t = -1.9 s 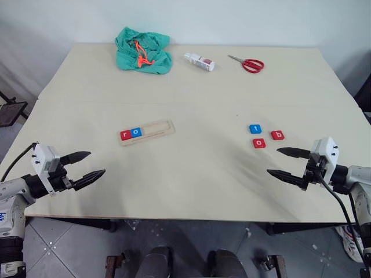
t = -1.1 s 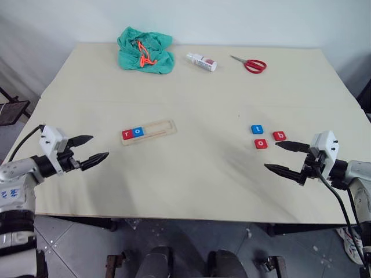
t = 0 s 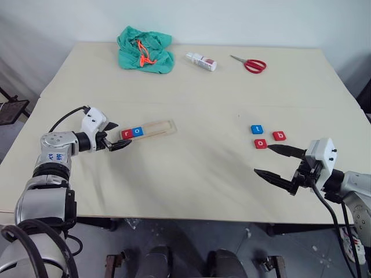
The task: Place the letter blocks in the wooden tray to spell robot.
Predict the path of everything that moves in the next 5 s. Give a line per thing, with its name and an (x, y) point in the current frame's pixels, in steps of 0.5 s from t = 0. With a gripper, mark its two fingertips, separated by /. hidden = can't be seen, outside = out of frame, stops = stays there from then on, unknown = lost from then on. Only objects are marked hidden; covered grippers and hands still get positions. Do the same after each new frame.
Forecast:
wooden tray: (148, 133) (148, 133) (148, 132) (152, 131) (153, 130) (178, 148) (207, 168) (216, 181) (216, 186) stops
red letter r block: (127, 134) (127, 134) (128, 135) (132, 136) (134, 137) (157, 149) (185, 165) (195, 178) (196, 182) stops
blue letter o block: (137, 132) (137, 132) (138, 133) (142, 132) (144, 133) (168, 147) (197, 165) (208, 178) (208, 183) stops
left gripper: (119, 125)/(132, 140) (121, 126)/(134, 141) (123, 130)/(135, 145) (127, 131)/(138, 147) (130, 132)/(140, 147) (154, 143)/(159, 161) (182, 157)/(184, 179) (190, 169)/(191, 192) (190, 173)/(191, 196) (190, 170)/(190, 196) (181, 164)/(181, 190)
right gripper: (267, 147)/(254, 170) (268, 147)/(254, 170) (268, 146)/(254, 169) (268, 144)/(253, 167) (268, 142)/(254, 164) (268, 144)/(255, 167) (265, 156)/(257, 181) (265, 161)/(259, 188) (267, 162)/(261, 188) (268, 160)/(261, 186) (272, 155)/(264, 180)

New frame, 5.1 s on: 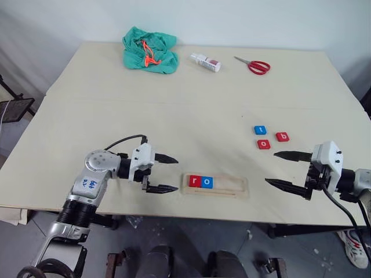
red letter b block: (283, 137) (284, 137) (283, 137) (281, 136) (282, 137) (279, 136) (278, 136) (275, 154) (271, 175) (268, 179) (265, 179)
left gripper: (179, 162)/(179, 189) (192, 156)/(192, 185) (192, 162)/(192, 190) (192, 164)/(192, 192) (194, 165)/(194, 193) (194, 165)/(195, 194) (193, 164)/(194, 193) (189, 162)/(190, 190) (174, 162)/(176, 191) (166, 163)/(168, 192) (167, 159)/(170, 189)
right gripper: (274, 154)/(265, 179) (291, 152)/(272, 168) (306, 155)/(283, 167) (310, 148)/(284, 157) (293, 129)/(270, 133) (291, 130)/(270, 136) (283, 134)/(271, 136) (281, 153)/(267, 155) (279, 174)/(264, 175) (280, 177)/(264, 179) (288, 170)/(270, 184)

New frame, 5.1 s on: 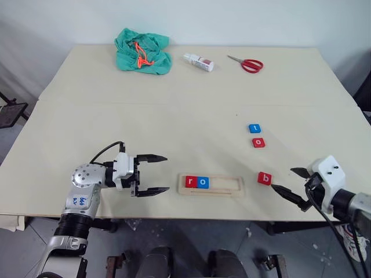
red letter b block: (264, 178) (267, 179) (268, 178) (255, 173) (235, 178) (219, 182) (218, 184) (218, 184) (217, 183) stops
left gripper: (168, 159)/(170, 188) (163, 165)/(165, 194) (161, 167)/(164, 196) (161, 166)/(164, 196) (161, 166)/(164, 196) (161, 167)/(164, 197) (162, 164)/(165, 194) (162, 163)/(165, 192) (160, 164)/(164, 193) stops
right gripper: (290, 169)/(271, 185) (272, 165)/(264, 183) (265, 171)/(260, 183) (253, 167)/(249, 178) (232, 171)/(230, 183) (215, 173)/(214, 190) (227, 171)/(226, 188) (229, 179)/(228, 185) (220, 182)/(220, 184) (220, 182)/(220, 184) (223, 183)/(223, 185)

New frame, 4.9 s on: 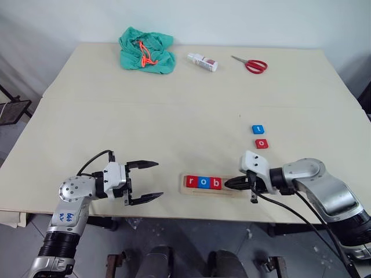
red letter o block: (262, 144) (262, 144) (262, 144) (262, 144) (262, 144) (261, 143) (259, 142) (259, 143) (261, 149) (267, 160) (266, 172)
left gripper: (159, 164)/(163, 193) (159, 164)/(163, 193) (161, 160)/(164, 189) (162, 160)/(165, 189) (162, 160)/(165, 189) (162, 159)/(165, 188) (162, 162)/(165, 192) (159, 163)/(163, 192) (161, 161)/(164, 190) (164, 159)/(166, 188) (165, 159)/(166, 188)
right gripper: (224, 184)/(224, 185) (219, 182)/(219, 185) (261, 149)/(252, 157) (287, 162)/(264, 171) (293, 164)/(269, 173) (292, 159)/(268, 167) (274, 138)/(252, 143) (266, 139)/(245, 144) (267, 145)/(252, 147) (275, 155)/(258, 159) (276, 162)/(258, 172)

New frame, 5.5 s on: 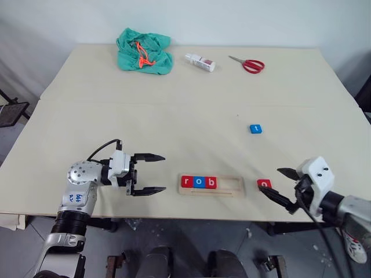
red letter o block: (264, 185) (266, 186) (267, 185) (254, 179) (233, 175) (228, 181) (225, 184) (225, 184) (223, 184) stops
blue letter t block: (256, 129) (258, 129) (259, 130) (259, 130) (259, 130) (259, 130) (259, 130) (259, 130) (256, 129) (250, 127) (257, 144)
left gripper: (166, 159)/(166, 188) (158, 163)/(159, 193) (155, 165)/(156, 196) (155, 163)/(157, 193) (157, 161)/(159, 191) (157, 162)/(160, 192) (157, 161)/(160, 191) (159, 159)/(162, 188) (163, 158)/(165, 186) (161, 159)/(163, 189) (161, 160)/(163, 189)
right gripper: (277, 169)/(258, 186) (268, 170)/(263, 193) (264, 175)/(265, 196) (251, 173)/(250, 186) (230, 168)/(229, 181) (225, 172)/(224, 187) (233, 162)/(228, 185) (284, 139)/(262, 150) (274, 121)/(253, 128) (256, 122)/(239, 127) (262, 139)/(245, 142)

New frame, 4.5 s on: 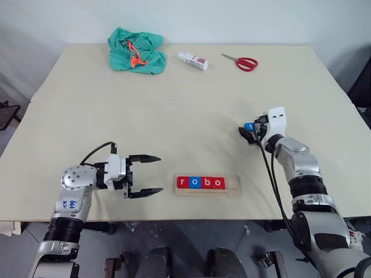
wooden tray: (208, 185) (209, 185) (212, 185) (212, 185) stops
blue letter t block: (250, 127) (257, 144) (265, 165) (267, 179) (270, 184) (270, 185) (272, 185) (272, 184) (271, 182) (270, 181) (268, 180)
right gripper: (256, 122)/(239, 127) (262, 139)/(245, 142) (272, 161)/(253, 162) (277, 173)/(258, 177) (282, 174)/(263, 186) (278, 168)/(271, 187) (277, 172)/(272, 193) (277, 171)/(271, 191) (273, 169)/(267, 189) (271, 167)/(265, 186) (270, 165)/(263, 184)

